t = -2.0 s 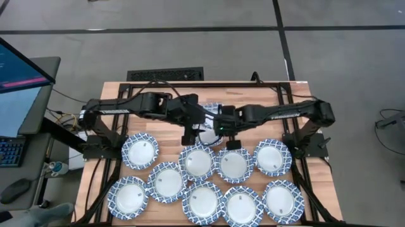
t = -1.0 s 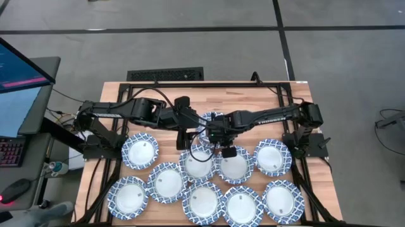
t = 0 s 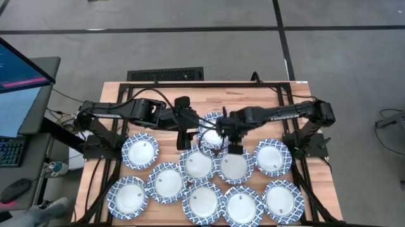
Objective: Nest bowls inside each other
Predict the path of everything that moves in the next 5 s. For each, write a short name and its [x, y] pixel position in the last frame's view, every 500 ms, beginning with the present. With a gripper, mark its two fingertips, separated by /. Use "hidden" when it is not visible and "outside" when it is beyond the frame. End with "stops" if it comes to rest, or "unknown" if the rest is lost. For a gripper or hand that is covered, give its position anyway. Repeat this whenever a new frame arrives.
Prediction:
blue patterned paper bowl: [213, 131] [216, 131] [211, 128] [207, 126] [203, 123] stops
robot's left gripper: [198, 119]/[199, 131] [199, 121]/[199, 134] [198, 121]/[198, 133] [197, 121]/[198, 133] [188, 118]/[189, 129] [196, 109]/[201, 120] [182, 119]/[183, 124] [134, 124]/[136, 131] [130, 124]/[132, 132] [140, 124]/[141, 131] [144, 129]/[143, 136]
robot's right gripper: [231, 139]/[231, 136] [241, 135]/[241, 135] [230, 143]/[230, 143] [223, 138]/[223, 137] [220, 129]/[220, 127] [211, 119]/[213, 111] [228, 93]/[231, 86] [233, 92]/[237, 86] [220, 113]/[223, 106] [215, 124]/[218, 117] [217, 126]/[220, 119]

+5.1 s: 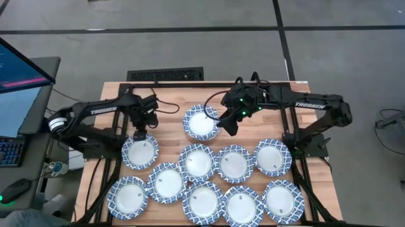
blue patterned paper bowl: [140, 151] [140, 151] [143, 148] [168, 126] [196, 115] [201, 119] stops
robot's left gripper: [144, 129]/[144, 136] [140, 135]/[139, 142] [141, 137]/[141, 137] [159, 114]/[159, 114] [186, 107]/[186, 107] [187, 110]/[187, 110] [192, 109]/[192, 109] [189, 107]/[192, 111] [176, 89]/[179, 97] [155, 128]/[157, 133] [143, 156]/[146, 160]
robot's right gripper: [217, 126]/[220, 119] [218, 126]/[221, 119] [219, 126]/[221, 119] [219, 119]/[222, 113] [220, 118]/[223, 111] [220, 116]/[224, 109] [221, 117]/[224, 109] [221, 117]/[224, 109] [221, 113]/[225, 105] [222, 108]/[225, 101] [221, 108]/[226, 102]

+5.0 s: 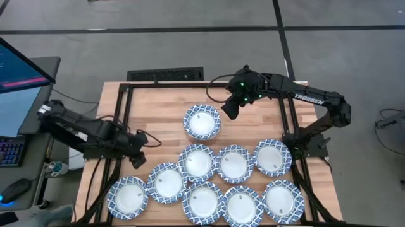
blue patterned paper bowl: [167, 182] [167, 182] [167, 182] [167, 182] [166, 181] [166, 164] [188, 128] [202, 121] [200, 122] stops
robot's left gripper: [143, 156]/[146, 160] [152, 163]/[155, 167] [158, 162]/[160, 166] [156, 166]/[159, 172] [156, 169]/[157, 172] [155, 153]/[156, 153] [174, 124]/[174, 124] [190, 114]/[190, 114] [189, 116]/[189, 116] [188, 110]/[190, 113] [183, 95]/[185, 100]

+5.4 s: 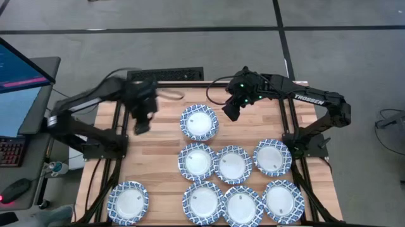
blue patterned paper bowl: [128, 202] [128, 202] [128, 202] [138, 189] [147, 176] [157, 163] [186, 108] [195, 117] [197, 124] stops
robot's left gripper: [149, 123]/[149, 128] [137, 154]/[138, 159] [129, 178]/[128, 183] [133, 181]/[131, 187] [128, 187]/[127, 188] [145, 152]/[145, 152] [171, 109]/[171, 109] [180, 115]/[180, 115] [183, 120]/[183, 120] [181, 121]/[184, 121] [171, 125]/[175, 127]
robot's right gripper: [222, 109]/[226, 102] [222, 108]/[227, 102] [221, 108]/[226, 103] [221, 108]/[226, 103] [221, 109]/[226, 103] [221, 109]/[226, 103] [221, 109]/[225, 103] [221, 109]/[225, 103] [221, 107]/[226, 101] [223, 108]/[228, 102] [233, 115]/[237, 108]

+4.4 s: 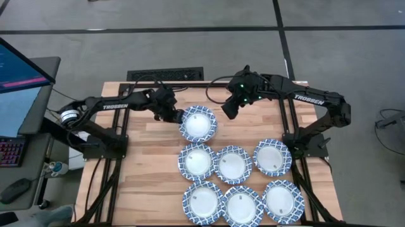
blue patterned paper bowl: [197, 161] [197, 161] [197, 161] [198, 162] [199, 163] [193, 162] [194, 131] [197, 123] stops
robot's left gripper: [180, 123]/[182, 123] [170, 122]/[174, 124] [173, 148]/[176, 150] [180, 155]/[183, 157] [185, 157]/[188, 159] [184, 157]/[184, 157] [178, 121]/[178, 121] [184, 118]/[184, 118] [185, 114]/[186, 115] [180, 111]/[185, 115] [185, 100]/[189, 104]
robot's right gripper: [222, 107]/[226, 101] [232, 114]/[236, 107] [242, 125]/[246, 118] [241, 130]/[247, 123] [242, 131]/[248, 124] [243, 129]/[248, 122] [244, 137]/[248, 129] [241, 139]/[245, 132] [240, 147]/[244, 139] [241, 153]/[246, 145] [240, 155]/[245, 148]

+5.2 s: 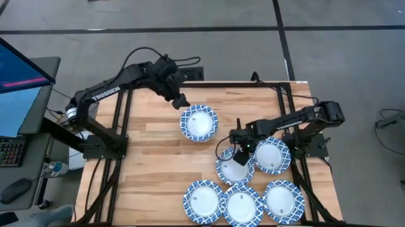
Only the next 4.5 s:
blue patterned paper bowl: [235, 166] [231, 166] [226, 151] [210, 125] [205, 119] [201, 124] stops
robot's left gripper: [185, 101]/[189, 106] [179, 107]/[183, 112] [170, 141]/[173, 146] [175, 158]/[178, 163] [188, 172]/[191, 177] [191, 182]/[195, 187] [191, 181]/[195, 187] [190, 187]/[195, 192] [191, 188]/[193, 190] [194, 166]/[194, 166]
robot's right gripper: [241, 159]/[245, 153] [240, 155]/[241, 154] [238, 141]/[238, 140] [222, 116]/[222, 116] [217, 108]/[217, 108] [213, 115]/[213, 114] [210, 116]/[213, 113] [199, 107]/[204, 102] [205, 100]/[210, 95] [229, 95]/[235, 89]

